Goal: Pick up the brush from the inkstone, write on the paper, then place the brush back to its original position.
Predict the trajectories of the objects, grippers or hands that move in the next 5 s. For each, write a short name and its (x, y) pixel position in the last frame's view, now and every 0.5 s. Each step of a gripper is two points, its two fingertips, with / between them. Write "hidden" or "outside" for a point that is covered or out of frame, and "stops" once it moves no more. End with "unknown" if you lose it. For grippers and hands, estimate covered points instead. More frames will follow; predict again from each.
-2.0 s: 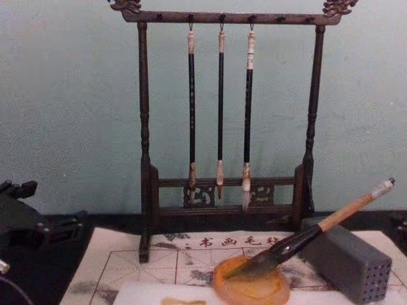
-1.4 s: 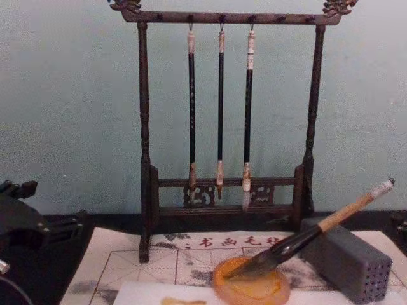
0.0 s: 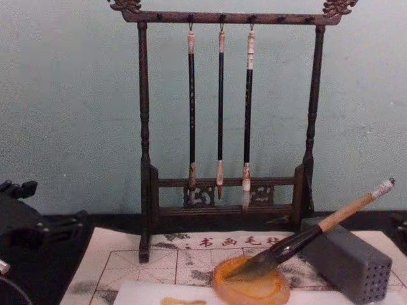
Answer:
robot's right gripper: (395, 217)/outside (390, 214)/outside (378, 204)/outside (363, 194)/(394, 226) (351, 187)/(379, 223) (346, 178)/(372, 214) (342, 175)/(366, 209) (343, 174)/(367, 209) (341, 173)/(366, 208) (341, 175)/(365, 211) (338, 180)/(361, 219)

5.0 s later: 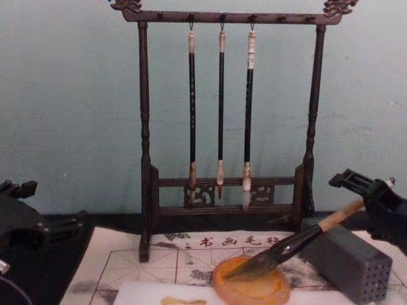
large calligraphy brush with wooden handle: (308, 233) (308, 233) (308, 232) (308, 230) (307, 226) (306, 213) (313, 209) (325, 202) (328, 184) (312, 171) (288, 181)
robot's right gripper: (338, 180)/(361, 219) (338, 180)/(361, 218) (342, 188)/(355, 210) (348, 196)/(353, 203) (347, 189)/(351, 196) (344, 170)/(349, 178) (347, 166)/(353, 173) (357, 159)/(364, 165) (363, 138)/(369, 143) (343, 116)/(349, 121) (307, 124)/(313, 128)

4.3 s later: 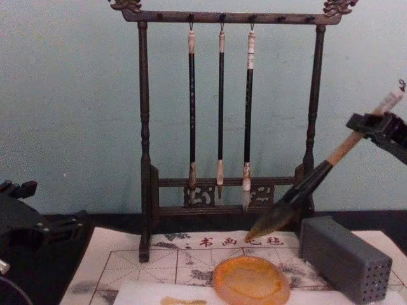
large calligraphy brush with wooden handle: (324, 168) (294, 176) (279, 189) (265, 202) (250, 205) (234, 202) (219, 201) (219, 203) (220, 205) (224, 207) (231, 206)
robot's right gripper: (356, 120)/(362, 125) (320, 118)/(325, 123) (285, 135)/(292, 137) (278, 148)/(285, 148) (263, 140)/(270, 140) (245, 138)/(253, 138) (232, 147)/(240, 146) (231, 150)/(239, 149) (231, 154)/(239, 153) (234, 155)/(243, 153) (243, 156)/(251, 154)

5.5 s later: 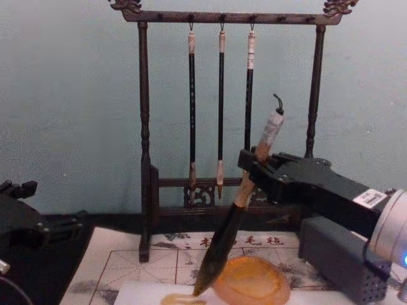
large calligraphy brush with wooden handle: (238, 205) (251, 184) (287, 165) (324, 176) (332, 200) (326, 219) (319, 224) (311, 223) (308, 226) stops
robot's right gripper: (246, 154)/(254, 151) (256, 133)/(264, 131) (313, 108)/(320, 111) (372, 122)/(376, 130) (382, 163)/(385, 172) (370, 180)/(374, 189) (361, 185)/(365, 193) (352, 185)/(356, 193) (348, 189)/(352, 197) stops

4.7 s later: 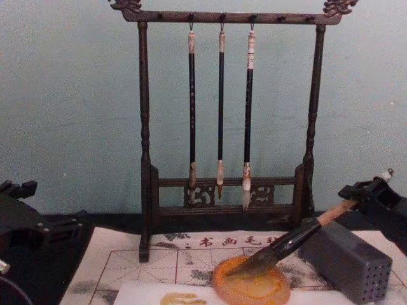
robot's right gripper: (348, 192)/(352, 199) (345, 188)/(353, 202) (339, 179)/(357, 211) (338, 175)/(359, 214) (353, 181)/(375, 222) (358, 187)/(390, 220) (336, 219)/(386, 216) (337, 238)/(389, 217) stops

